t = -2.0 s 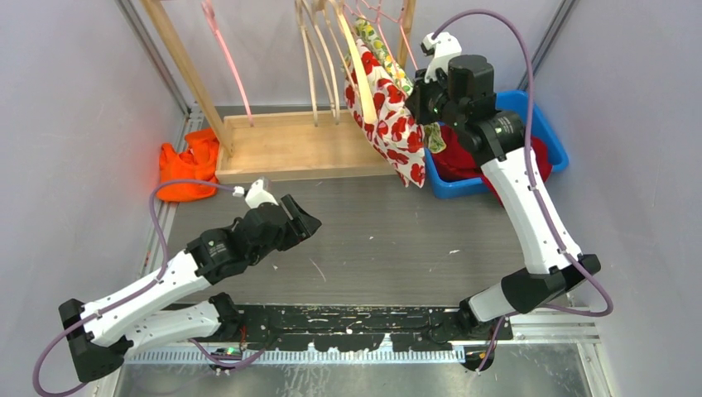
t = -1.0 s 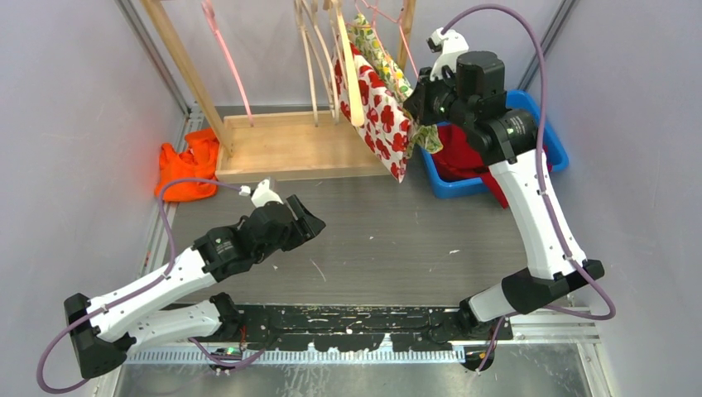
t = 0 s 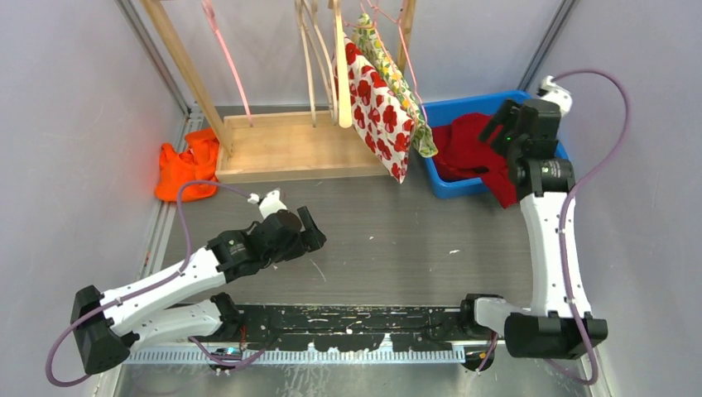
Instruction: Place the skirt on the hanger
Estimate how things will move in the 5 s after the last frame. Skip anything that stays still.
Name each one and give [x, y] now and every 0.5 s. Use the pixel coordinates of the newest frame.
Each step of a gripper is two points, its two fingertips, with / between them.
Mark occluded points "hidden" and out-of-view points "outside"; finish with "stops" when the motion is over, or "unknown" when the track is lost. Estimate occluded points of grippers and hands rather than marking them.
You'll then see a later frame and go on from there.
robot's left gripper: [296, 246]/[323, 237] [299, 251]/[329, 243] [298, 252]/[327, 244] [295, 248]/[318, 242] [285, 247]/[308, 240] [286, 248]/[310, 241] [288, 250]/[318, 243] [297, 253]/[328, 247] stops
robot's right gripper: [485, 129]/[512, 144] [484, 138]/[502, 153] [475, 145]/[485, 154] [467, 156]/[467, 156] [481, 112]/[481, 112] [488, 105]/[489, 106] [472, 115]/[482, 123] [447, 136]/[461, 145] [454, 146]/[464, 150] [472, 122]/[473, 122] [532, 84]/[534, 85]

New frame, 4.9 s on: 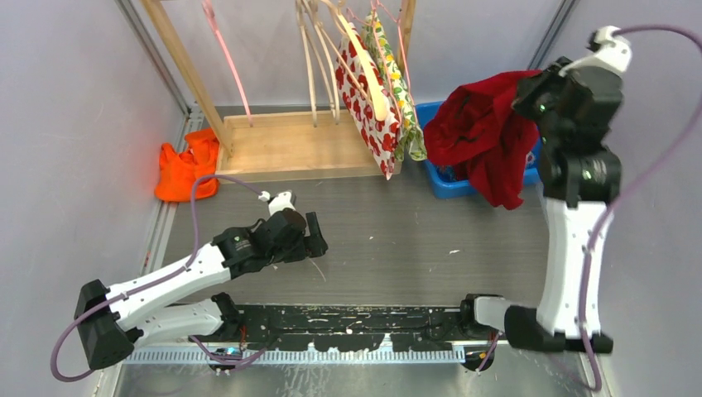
dark red skirt: [484, 134] [486, 210] [425, 208] [409, 210] [397, 221] [384, 232] [389, 230] [391, 230] [394, 230] [389, 232] [384, 234]
robot's left gripper: [296, 250]/[325, 245] [289, 250]/[318, 245] [287, 252]/[315, 248] [306, 232]/[332, 229] [297, 236]/[322, 231] [297, 259]/[326, 254] [324, 259]/[355, 258] [354, 263]/[385, 265] [334, 258]/[338, 258] [297, 248]/[302, 248] [287, 254]/[308, 253]
robot's right gripper: [522, 82]/[523, 82] [509, 117]/[509, 117] [443, 124]/[443, 124] [406, 145]/[406, 146] [393, 161]/[393, 162] [384, 170]/[385, 170] [396, 177]/[397, 177] [418, 185]/[419, 186] [415, 188]/[415, 188] [394, 196]/[406, 200] [379, 173]/[389, 171]

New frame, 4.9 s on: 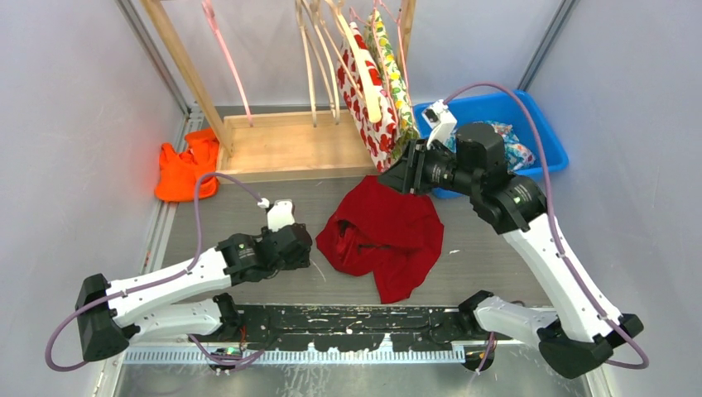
beige hanger: [327, 55] [322, 55] [316, 55] [314, 55] [314, 55] [317, 54] [324, 53] [330, 52] [338, 50] [346, 48] [346, 56]
robot's left gripper: [288, 254]/[307, 253] [282, 253]/[311, 251] [280, 252]/[309, 249] [279, 254]/[307, 251] [277, 255]/[305, 252] [271, 257]/[300, 254] [271, 257]/[300, 254] [268, 257]/[297, 254] stops
robot's right gripper: [379, 177]/[390, 175] [340, 120]/[349, 120] [327, 91]/[340, 91] [319, 84]/[336, 84] [302, 79]/[323, 79] [317, 85]/[333, 85] [332, 62]/[343, 62] [340, 60]/[344, 60] stops

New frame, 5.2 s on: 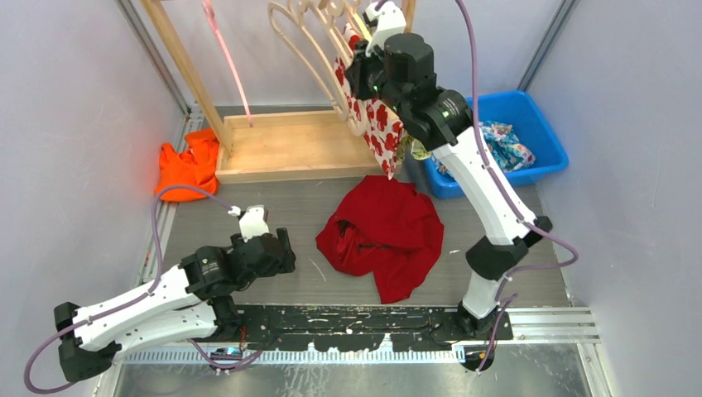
beige hanger: [343, 63] [386, 125] [405, 187] [422, 246] [421, 267] [414, 261] [408, 238] [399, 232] [399, 235] stops
robot's left gripper: [264, 258]/[293, 255] [278, 257]/[307, 255] [303, 241]/[334, 240] [324, 230]/[341, 230] [334, 226]/[337, 226] [340, 222]/[342, 222] [336, 227]/[339, 227] [341, 221]/[346, 221] [353, 240]/[376, 245] [362, 227]/[386, 232] [363, 223]/[364, 224]
robot's right gripper: [348, 73]/[352, 72] [406, 142]/[410, 141] [437, 215]/[441, 214] [448, 258]/[451, 257] [447, 281]/[450, 280] [441, 269]/[444, 268] [434, 240]/[437, 240] [418, 234]/[421, 234] [419, 239]/[422, 239] stops

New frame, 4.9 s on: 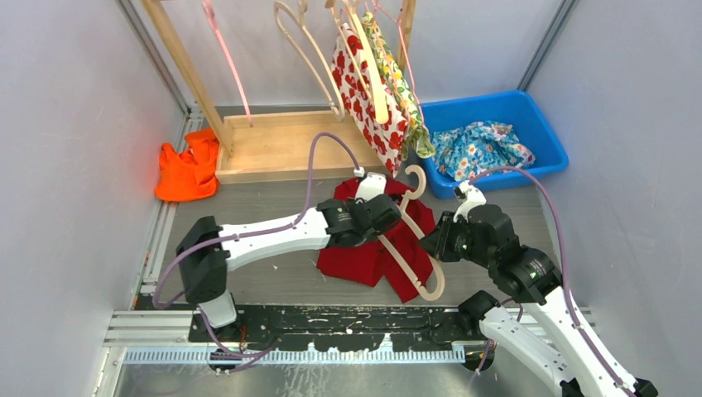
dark red skirt: [377, 236] [377, 230] [356, 226] [338, 225] [328, 236] [323, 238] [320, 238] [316, 242] stops
beige hanger: [400, 238] [400, 230] [376, 216] [357, 201] [345, 213] [332, 219] [328, 224] stops
robot's left gripper: [364, 225]/[365, 226] [360, 203]/[361, 204] [355, 197]/[356, 197] [366, 214]/[367, 215] [381, 247]/[382, 247] [367, 262]/[375, 264] [356, 247]/[368, 249] [317, 216]/[331, 218] [330, 201]/[344, 207] [336, 201]/[349, 208] [342, 204]/[346, 206]
robot's right gripper: [419, 242]/[422, 242] [419, 235]/[422, 235] [400, 222]/[403, 222] [384, 202]/[386, 202] [363, 221]/[365, 220] [353, 235]/[355, 235] [348, 249]/[350, 249] [345, 252]/[347, 251] stops

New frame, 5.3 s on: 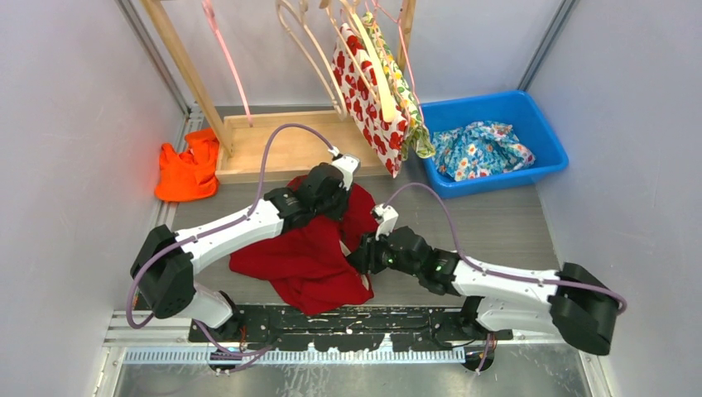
dark red skirt: [311, 246] [311, 246] [311, 246] [311, 246] [311, 246] [315, 244] [322, 240] [325, 240] [321, 241] [311, 245] [305, 249]
beige hanger: [325, 227] [325, 227] [325, 227] [325, 227] [325, 227] [328, 223] [328, 216] [328, 210] [321, 205] [314, 208] [313, 212]
robot's left gripper: [340, 203]/[345, 205] [339, 201]/[343, 203] [339, 200]/[343, 202] [338, 200]/[343, 203] [338, 201]/[343, 204] [342, 189]/[347, 192] [342, 177]/[347, 180] [332, 174]/[337, 177] [304, 178]/[309, 181] [308, 194]/[312, 197] [311, 188]/[315, 191]
robot's right gripper: [346, 259]/[355, 254] [368, 278]/[377, 272] [363, 295]/[374, 286] [356, 296]/[365, 286] [356, 296]/[359, 293] [364, 284]/[366, 282] [365, 269]/[367, 267] [361, 242]/[363, 240] [386, 189]/[390, 187] [367, 194]/[372, 192] [382, 198]/[387, 195]

